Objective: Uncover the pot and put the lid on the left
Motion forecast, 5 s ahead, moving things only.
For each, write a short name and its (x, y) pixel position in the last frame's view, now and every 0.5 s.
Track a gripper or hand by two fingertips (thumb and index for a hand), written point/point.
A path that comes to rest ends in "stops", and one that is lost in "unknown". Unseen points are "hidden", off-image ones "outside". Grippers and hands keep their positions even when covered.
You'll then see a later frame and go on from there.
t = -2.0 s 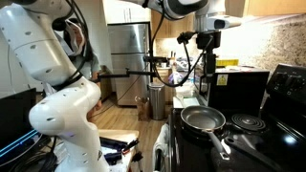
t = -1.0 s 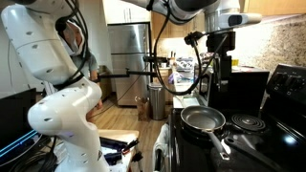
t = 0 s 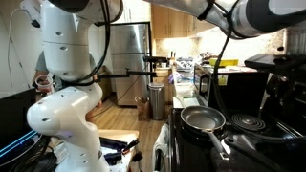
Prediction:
human hand: (46, 83)/(49, 87) (51, 72)/(54, 76) (52, 72)/(55, 76) (57, 74)/(59, 78) (61, 81)/(63, 84) (62, 84)/(64, 87) (61, 81)/(63, 84) (57, 75)/(60, 79) (57, 77)/(60, 81) stops
gripper: outside/(288, 116) outside outside outside outside outside outside outside outside outside outside

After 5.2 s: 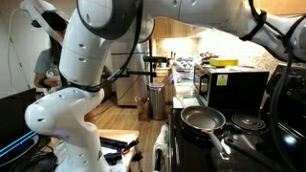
glass pot lid: hidden hidden hidden hidden hidden hidden hidden (304, 160) (303, 147) (302, 135) (292, 130)
human hand: (56, 78)/(59, 83) (56, 79)/(59, 83) (56, 79)/(58, 83) (53, 78)/(56, 82) (47, 74)/(50, 78) (45, 72)/(48, 76) (49, 72)/(52, 75) (53, 70)/(55, 73) (55, 65)/(57, 68) (56, 61)/(59, 64) (56, 63)/(59, 66)
gripper: outside outside outside outside outside outside outside outside outside outside outside/(298, 112)

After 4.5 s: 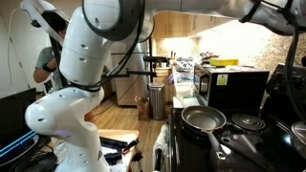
glass pot lid: (302, 135) (293, 130) (284, 125) (276, 122) (270, 124) (262, 123) (258, 122) (261, 123) (264, 124) (267, 126) (267, 126)
human hand: (56, 61)/(59, 64) (56, 63)/(59, 66) (56, 65)/(59, 68) (58, 67)/(61, 71) (67, 70)/(69, 73) (71, 68)/(74, 71) (72, 71)/(75, 74) (70, 72)/(72, 75) (67, 73)/(70, 77) (64, 74)/(67, 77) (56, 68)/(59, 72)
gripper: outside outside/(301, 113) (292, 115)/(272, 107) (293, 120)/(273, 113) (280, 123)/(263, 117) (272, 120)/(257, 115) (267, 120)/(253, 116) (274, 121)/(259, 118) (277, 122)/(262, 120) (275, 124)/(260, 121) (288, 123)/(262, 117)

